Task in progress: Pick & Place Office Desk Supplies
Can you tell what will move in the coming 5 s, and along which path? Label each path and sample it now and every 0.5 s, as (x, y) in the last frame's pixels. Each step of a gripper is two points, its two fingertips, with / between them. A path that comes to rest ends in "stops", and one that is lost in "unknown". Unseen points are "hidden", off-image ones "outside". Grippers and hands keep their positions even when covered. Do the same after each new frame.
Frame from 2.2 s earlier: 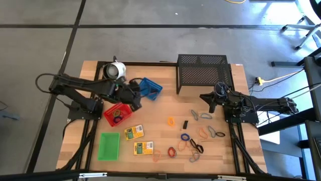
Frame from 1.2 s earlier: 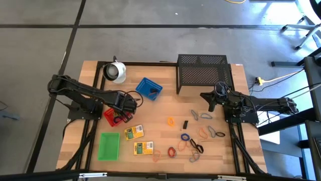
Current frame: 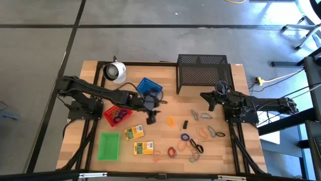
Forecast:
orange hair tie: (171, 122) (171, 122) (171, 122) (172, 116) (173, 113) hidden hidden hidden (113, 115) stops
robot's left gripper: (160, 106)/(161, 112) (172, 118)/(172, 124) (169, 121)/(169, 126) (169, 121)/(169, 122) (173, 103)/(173, 104) (156, 97)/(156, 97) (122, 110)/(123, 111) (116, 113)/(118, 114) (122, 110)/(125, 112) (134, 102)/(137, 104) (145, 102)/(148, 104)
robot's right gripper: (200, 94)/(201, 94) (200, 95)/(200, 95) (200, 96)/(200, 95) (200, 96)/(200, 95) (200, 96)/(200, 96) (200, 96)/(200, 96) (200, 95)/(201, 94) (201, 94)/(201, 94) (199, 96)/(200, 95) (197, 106)/(196, 104) (194, 122)/(192, 116)

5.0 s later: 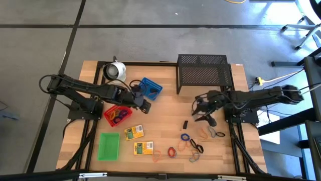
black USB stick: (185, 125) (185, 125) (185, 124) (179, 118) (166, 101) (160, 89) (162, 92) (164, 94) hidden hidden hidden
robot's left gripper: (145, 102)/(148, 104) (156, 100)/(158, 102) (156, 100)/(159, 102) (157, 99)/(159, 101) (158, 98)/(161, 105) (157, 90)/(159, 98) (157, 85)/(159, 92) (165, 93)/(166, 98) (165, 96)/(165, 96) (162, 93)/(162, 93) (152, 89)/(153, 89)
robot's right gripper: (194, 122)/(192, 116) (190, 126)/(186, 120) (186, 124)/(183, 121) (182, 119)/(181, 119) (168, 101)/(168, 101) (163, 89)/(163, 89) (164, 89)/(164, 89) (164, 95)/(164, 95) (164, 96)/(164, 95) (173, 91)/(172, 84) (198, 96)/(198, 90)

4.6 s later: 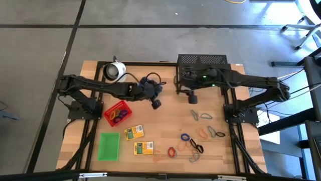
grey carabiner: (195, 115) (195, 115) (195, 115) (195, 115) (195, 115) hidden hidden hidden (178, 102) (175, 99) (176, 101)
robot's left gripper: (160, 91)/(161, 91) (152, 90)/(152, 90) (151, 92)/(152, 93) (148, 89)/(151, 92) (149, 86)/(153, 89) (149, 86)/(153, 89) (150, 90)/(153, 94) (151, 92)/(154, 96) (163, 94)/(165, 99) (176, 96)/(177, 102) (178, 98)/(179, 105)
robot's right gripper: (177, 91)/(176, 84) (200, 95)/(201, 90) (204, 105)/(206, 101) (197, 107)/(200, 104) (194, 114)/(195, 111) (193, 115)/(193, 110) (193, 114)/(193, 110) (192, 112)/(192, 112) (174, 99)/(174, 99) (171, 96)/(171, 96) (171, 98)/(171, 97)

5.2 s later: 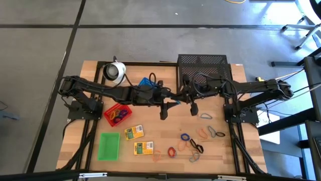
robot's left gripper: (178, 96)/(179, 103) (179, 99)/(179, 99) (179, 99)/(179, 99) (167, 93)/(167, 93) (150, 89)/(150, 89) (148, 87)/(148, 87) (148, 87)/(149, 88) (146, 85)/(149, 88) (147, 85)/(150, 88) (148, 88)/(151, 90) (155, 90)/(158, 92)
robot's right gripper: (171, 98)/(171, 97) (171, 98)/(171, 98) (172, 97)/(171, 92) (189, 96)/(188, 87) (203, 102)/(204, 95) (209, 110)/(212, 105) (207, 111)/(211, 107) (203, 117)/(205, 112) (203, 119)/(205, 112) (203, 118)/(204, 113) (203, 117)/(203, 116)

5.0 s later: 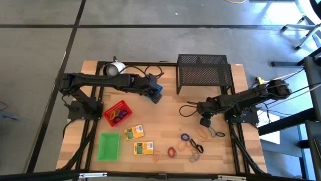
grey carabiner: hidden (191, 110) (183, 101) (177, 94) (176, 92) (176, 91) (176, 91) hidden hidden hidden hidden
robot's left gripper: (155, 90)/(158, 92) (161, 94)/(162, 97) (162, 96)/(164, 101) (174, 91)/(175, 97) (176, 88)/(178, 95) (178, 92)/(178, 93) (176, 93)/(177, 93) (155, 87)/(155, 87) (151, 92)/(151, 92) (146, 90)/(148, 92) (143, 87)/(146, 89)
robot's right gripper: (203, 117)/(203, 116) (190, 112)/(190, 112) (178, 96)/(178, 96) (175, 92)/(175, 92) (175, 90)/(175, 90) (175, 90)/(175, 90) (175, 93)/(175, 87) (183, 95)/(184, 87) (200, 109)/(203, 103) (205, 121)/(209, 117) (208, 129)/(213, 125)

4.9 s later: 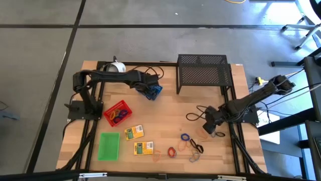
grey carabiner: (212, 132) hidden hidden hidden hidden (179, 106) (179, 106) (179, 106) (179, 105) hidden hidden
robot's left gripper: (143, 88)/(145, 90) (144, 85)/(147, 88) (156, 86)/(158, 89) (162, 87)/(164, 89) (164, 93)/(167, 98) (173, 105)/(175, 111) (180, 104)/(182, 110) (180, 103)/(181, 106) (180, 105)/(180, 105) (173, 100)/(173, 100) (151, 87)/(151, 87)
robot's right gripper: (208, 128)/(213, 124) (209, 132)/(213, 128) (210, 129)/(210, 128) (204, 119)/(204, 119) (185, 109)/(185, 109) (178, 103)/(178, 103) (178, 104)/(178, 104) (178, 104)/(178, 104) (178, 105)/(178, 104) (182, 110)/(181, 103) (190, 115)/(191, 111)

